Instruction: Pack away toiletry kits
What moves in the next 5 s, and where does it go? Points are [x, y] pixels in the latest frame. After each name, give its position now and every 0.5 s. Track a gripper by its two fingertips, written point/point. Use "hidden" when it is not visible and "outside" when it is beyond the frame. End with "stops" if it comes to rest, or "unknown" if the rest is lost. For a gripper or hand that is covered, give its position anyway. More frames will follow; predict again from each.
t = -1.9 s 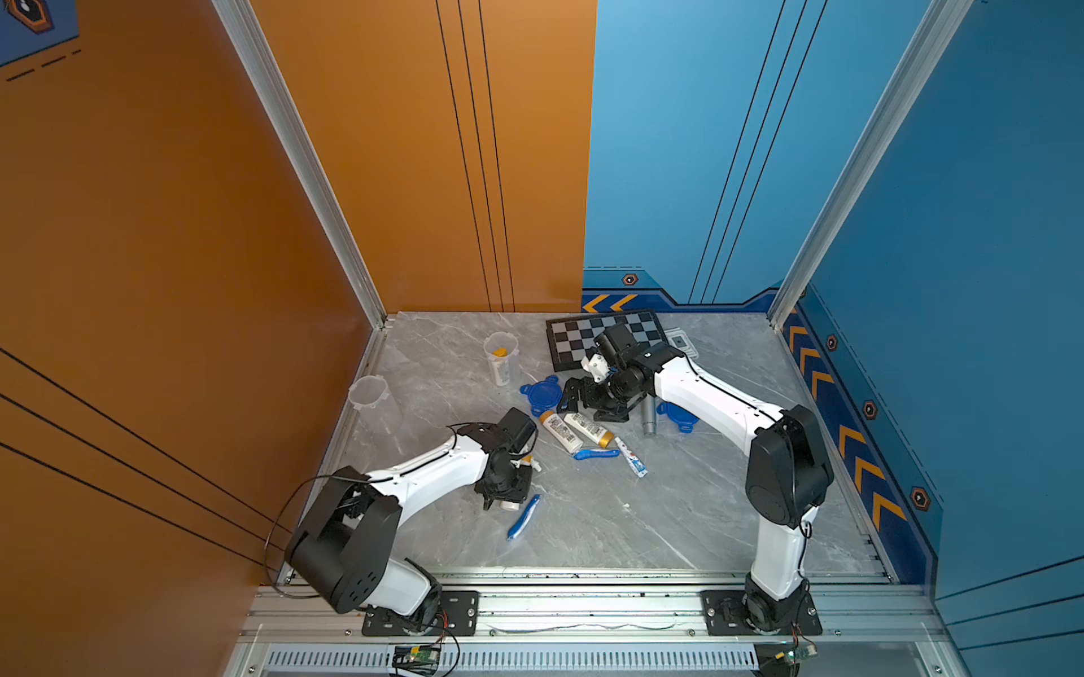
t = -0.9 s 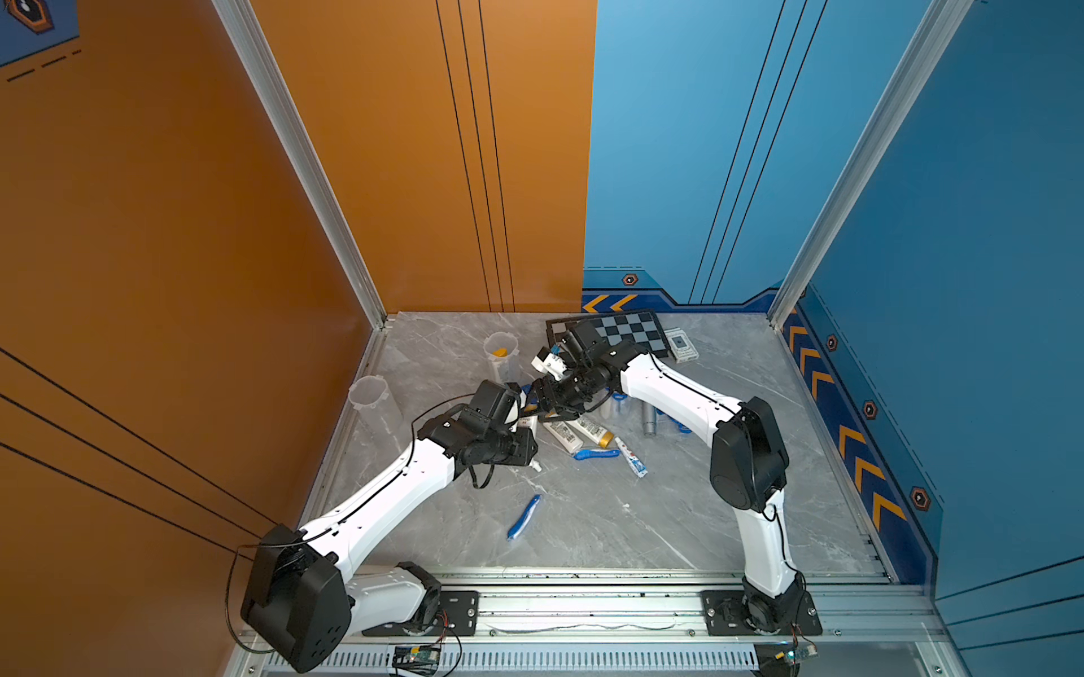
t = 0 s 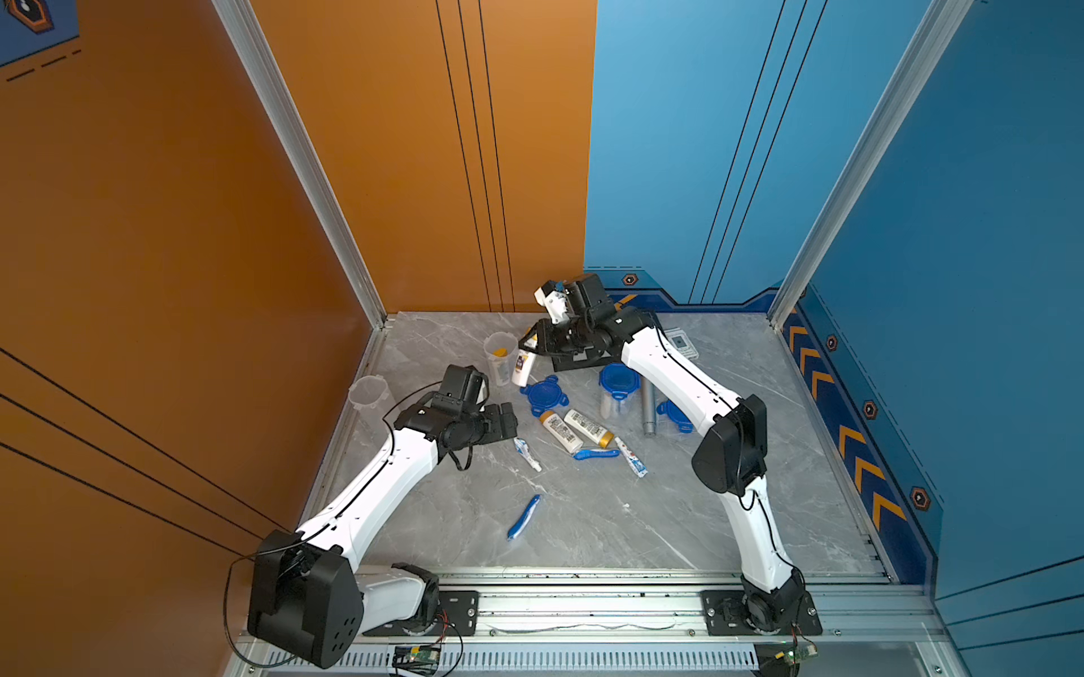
white bottle with orange cap: [523, 364] [509, 340] [501, 331] [500, 338] [501, 348] [502, 362] [503, 367] [503, 367] [503, 367] [504, 369] [510, 373]
robot's left gripper: [479, 431]/[518, 422] [455, 445]/[494, 432] [449, 445]/[488, 430] [448, 441]/[487, 427] [448, 440]/[487, 426] [447, 440]/[486, 426] [443, 437]/[482, 422] [452, 400]/[483, 385] [472, 338]/[493, 331] [488, 347]/[500, 344] [491, 354]/[494, 353]
robot's right gripper: [520, 348]/[527, 349] [510, 314]/[518, 312] [500, 312]/[509, 311] [498, 317]/[507, 315] [499, 317]/[508, 315] [503, 320]/[512, 318] [500, 327]/[518, 322] [502, 333]/[525, 327] [549, 322]/[582, 319] [569, 340]/[602, 338] [579, 338]/[612, 337]

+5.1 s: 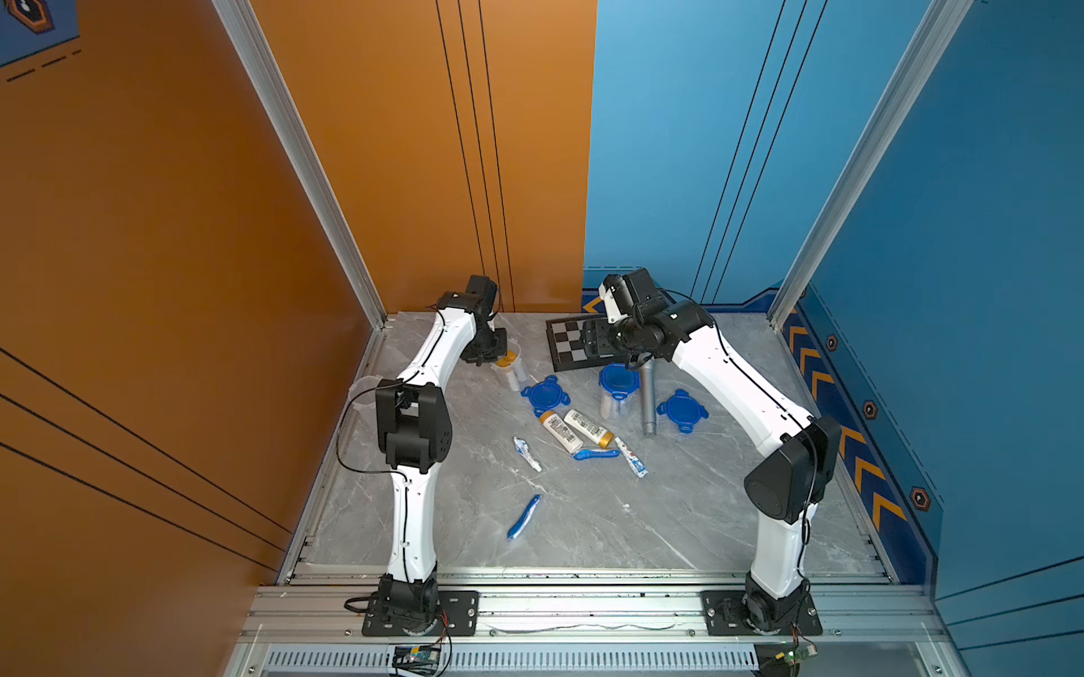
white bottle with orange cap: [512, 374] [507, 416] [503, 437] hidden hidden [501, 435] [501, 435] [501, 435] [501, 435] hidden hidden
clear plastic container: [510, 369] [505, 410] [500, 428] [500, 427] hidden [500, 427] [500, 427] [500, 427] [500, 427] [500, 427] hidden
blue folding toothbrush: [523, 516] [523, 516] [523, 516] [523, 516] [523, 516] [523, 516] [522, 520] [530, 490] [530, 462] [526, 441] [524, 429]
robot's left gripper: [492, 358]/[495, 358] [487, 410]/[489, 410] [481, 423]/[485, 422] [467, 419]/[500, 411] [491, 494]/[529, 495] [515, 506]/[545, 514] [512, 521]/[533, 527] [518, 523]/[529, 526] [524, 482]/[535, 485] [521, 469]/[531, 472] [511, 455]/[522, 456]
robot's right gripper: [581, 341]/[614, 339] [557, 390]/[586, 379] [537, 444]/[559, 427] [549, 453]/[573, 438] [563, 448]/[600, 437] [610, 446]/[650, 448] [621, 437]/[663, 447] [614, 447]/[655, 456] [551, 447]/[577, 448] [522, 444]/[536, 444] [516, 442]/[519, 443]

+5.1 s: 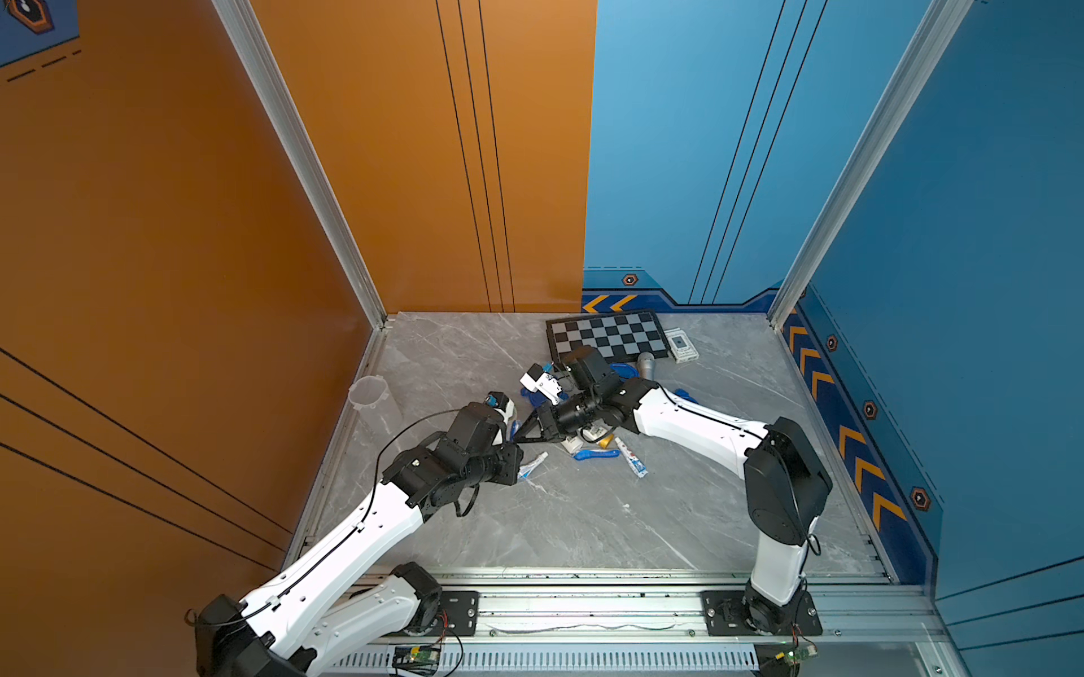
blue folding toothbrush: [523, 427] [512, 423] [510, 410] [508, 397] [508, 409] [508, 428] [512, 433] hidden hidden hidden hidden
robot's left gripper: [510, 453]/[521, 454] [507, 449]/[517, 450] [507, 446]/[517, 447] [444, 462]/[489, 451] [427, 481]/[472, 462] [432, 480]/[477, 463] [468, 477]/[508, 470] [503, 469]/[539, 479] [518, 460]/[547, 474] [508, 452]/[539, 461] [499, 458]/[529, 464]
robot's right gripper: [515, 440]/[518, 440] [502, 422]/[510, 425] [504, 430]/[507, 430] [503, 377]/[508, 375] [496, 395]/[501, 392] [497, 412]/[505, 405] [502, 397]/[521, 386] [577, 385]/[610, 380] [609, 378]/[645, 380] [602, 384]/[637, 385] [593, 384]/[628, 383]

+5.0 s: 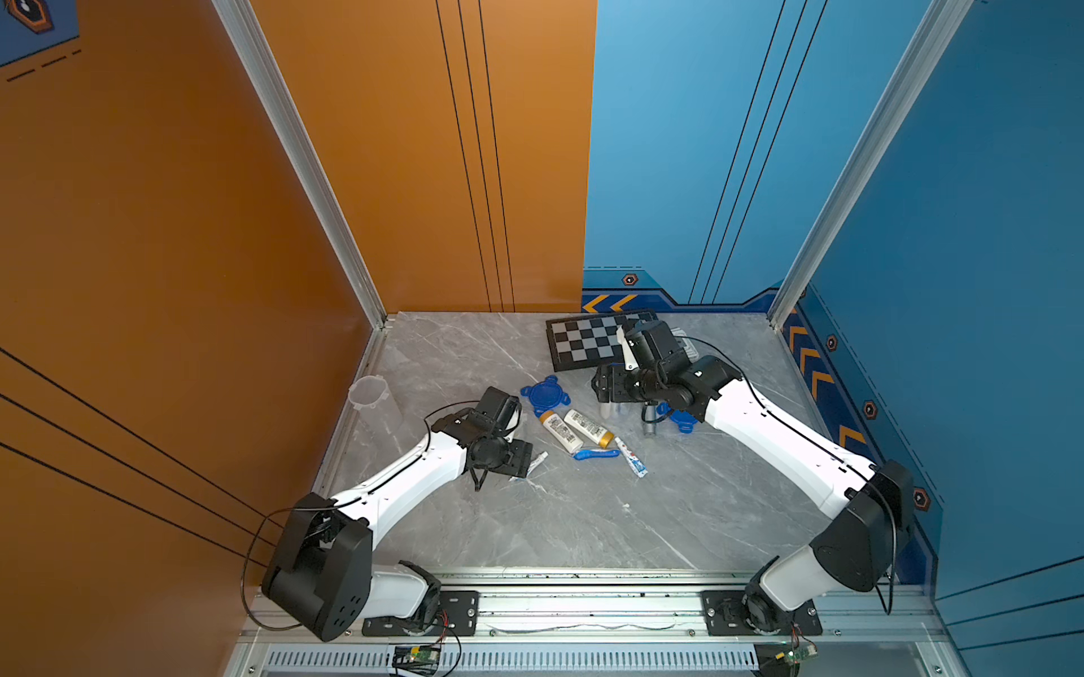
small toothpaste tube: [528, 467] hidden hidden [529, 469] [530, 479] hidden [550, 457] [527, 429] [513, 420] [510, 397] [507, 393]
robot's left gripper: [499, 458]/[529, 464] [517, 462]/[550, 478] [533, 462]/[557, 478] [527, 456]/[551, 471] [529, 474]/[548, 485] [534, 489]/[542, 493] [538, 477]/[544, 480] [518, 448]/[523, 449] [511, 445]/[516, 446] [471, 447]/[500, 442] [430, 465]/[461, 452]
robot's right gripper: [593, 384]/[628, 383] [598, 385]/[633, 385] [634, 393]/[670, 399] [639, 394]/[675, 400] [639, 394]/[675, 400] [639, 394]/[675, 400] [633, 409]/[668, 412] [539, 437]/[563, 435] [509, 427]/[516, 427] [511, 384]/[514, 384] [505, 389]/[508, 387]

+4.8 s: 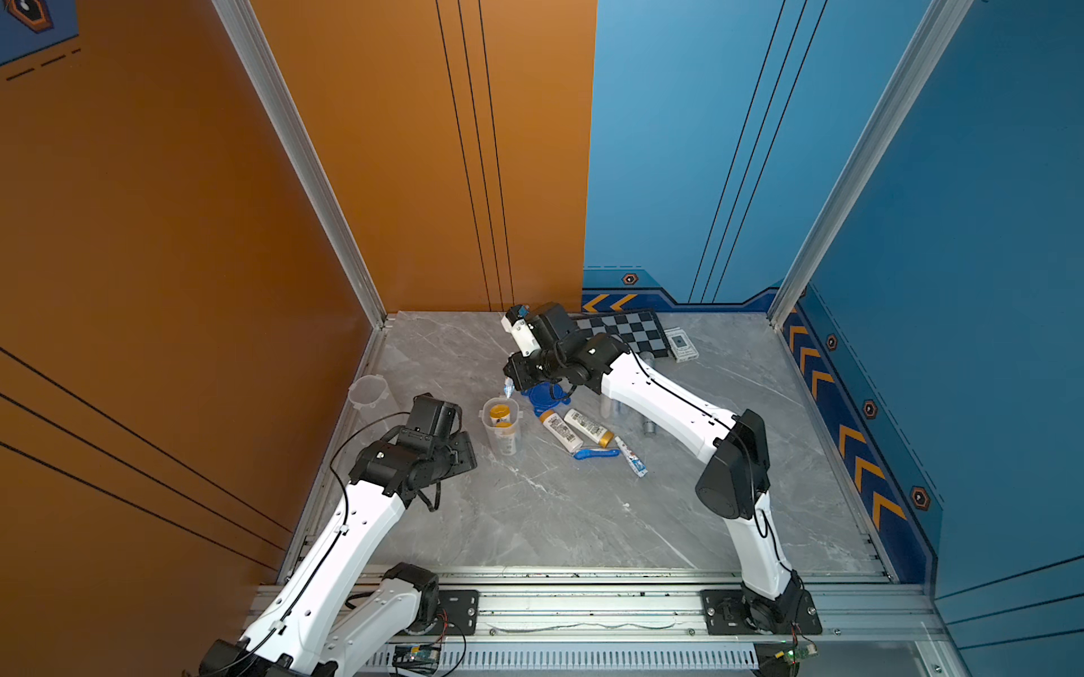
small toothpaste tube: [508, 383] [506, 410] [506, 421] stops
blue clip lid: hidden [681, 410] [681, 410] [681, 410] [681, 410] [681, 410] [682, 418] [681, 436] [677, 450] stops
robot's left gripper: [439, 461]/[470, 451] [424, 465]/[455, 451] [422, 463]/[453, 450] [432, 454]/[469, 441] [481, 414]/[527, 411] [503, 400]/[547, 399] [503, 401]/[547, 398] [504, 403]/[547, 399] stops
robot's right gripper: [506, 371]/[509, 370] [506, 393]/[509, 391] [501, 410]/[515, 399] [542, 351]/[571, 342] [665, 361]/[710, 363] [665, 392]/[704, 395] [660, 407]/[697, 409] [658, 431]/[696, 429] [656, 449]/[695, 446] [653, 460]/[692, 451] [652, 457]/[691, 448]

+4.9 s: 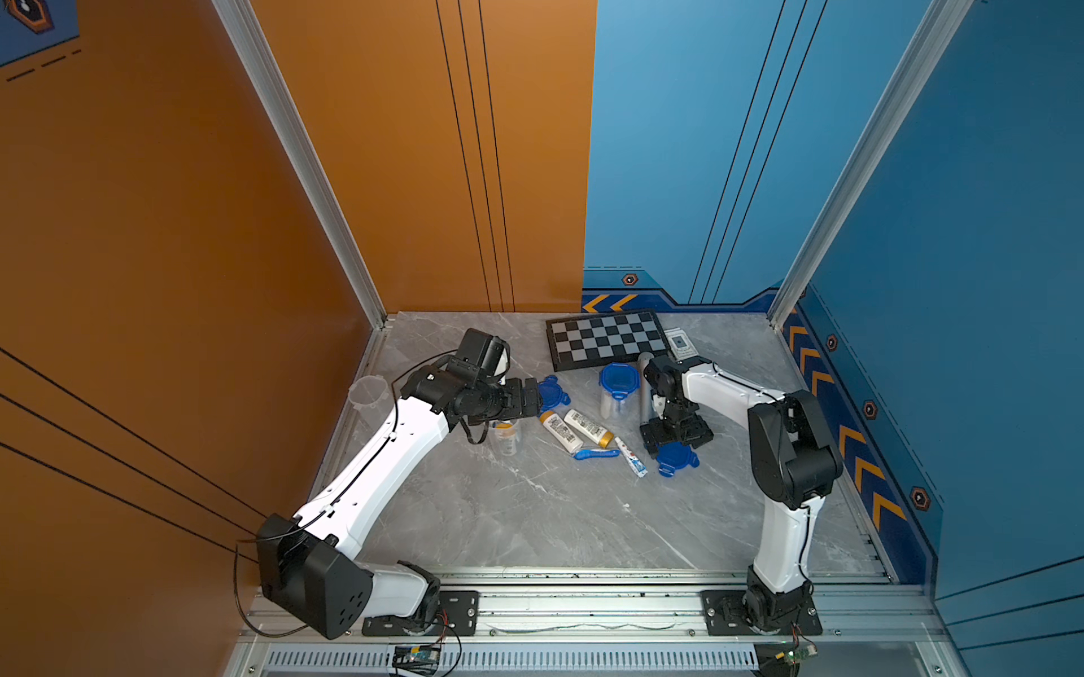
white bottle with orange cap: [501, 435] [501, 435] [501, 435] [501, 435] [501, 435] [505, 434] [513, 432] [525, 432] [525, 433] hidden hidden
clear plastic container: [503, 425] [503, 425] [503, 425] [503, 425] [503, 425] [507, 425] [515, 425] [528, 425] stops
blue clip lid: [674, 455] [667, 448] [638, 431] [564, 421] [526, 426] [526, 424] [533, 418] [537, 412] [535, 416] stops
robot's left gripper: [499, 409]/[541, 401] [495, 408]/[538, 400] [468, 421]/[510, 408] [447, 426]/[457, 420] [458, 432]/[458, 432] [478, 419]/[479, 419] [495, 419]/[495, 419] [513, 425]/[513, 425] [503, 434]/[503, 434] [490, 434]/[491, 434] [481, 443]/[481, 443]
robot's right gripper: [654, 457]/[693, 447] [652, 460]/[686, 453] [630, 427]/[664, 413] [524, 412]/[556, 392] [508, 426]/[542, 410] [509, 422]/[543, 407] [517, 419]/[551, 403] [522, 412]/[557, 397] [520, 418]/[553, 400] [521, 426]/[551, 405] [517, 426]/[551, 401]

